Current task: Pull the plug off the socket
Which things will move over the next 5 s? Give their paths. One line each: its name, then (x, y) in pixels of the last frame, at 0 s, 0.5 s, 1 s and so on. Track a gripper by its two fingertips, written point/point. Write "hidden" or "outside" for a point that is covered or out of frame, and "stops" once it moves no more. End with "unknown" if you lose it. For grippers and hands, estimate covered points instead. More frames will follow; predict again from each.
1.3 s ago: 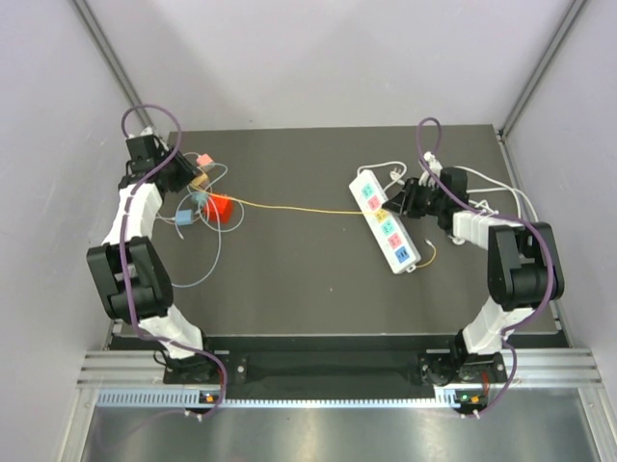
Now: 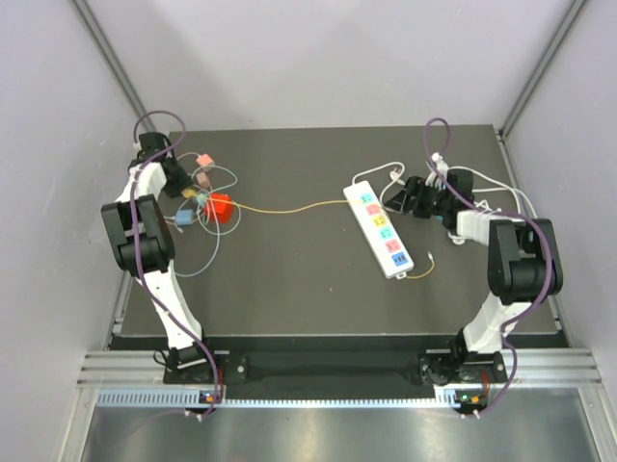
yellow cable: (317, 205) (317, 208) (317, 209) (317, 209) (318, 210) (325, 200) (321, 176) (274, 159) (224, 183) (205, 218) (204, 220)
white power strip: (379, 229) (379, 229) (379, 229) (379, 229) (379, 229) (375, 230) (366, 233) stops
robot's left gripper: (183, 194)/(190, 189) (181, 194)/(196, 184) (183, 162)/(204, 149) (317, 188)/(332, 206) (333, 199)/(341, 220) (341, 207)/(341, 207) (332, 166)/(332, 166) (281, 127)/(281, 127) (197, 153)/(197, 153) (183, 190)/(208, 179) (180, 175)/(208, 163)
robot's right gripper: (386, 204)/(401, 207) (391, 191)/(406, 188) (389, 193)/(404, 187) (388, 195)/(402, 187) (393, 193)/(407, 184) (397, 191)/(411, 183) (402, 188)/(416, 182) (403, 188)/(417, 181) (403, 187)/(417, 181) (403, 188)/(417, 182) (412, 177)/(434, 165)

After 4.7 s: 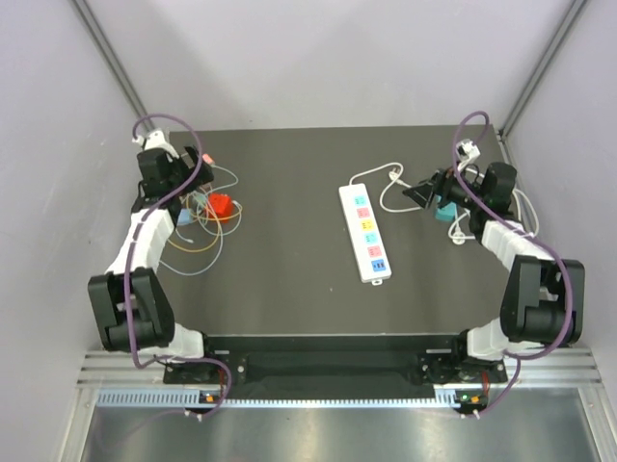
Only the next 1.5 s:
robot's left gripper: (182, 181)/(210, 168) (191, 191)/(219, 181) (207, 215)/(233, 209) (209, 219)/(235, 213)
robot's right gripper: (404, 190)/(419, 183) (431, 169)/(462, 156) (462, 180)/(501, 175) (480, 184)/(521, 189)

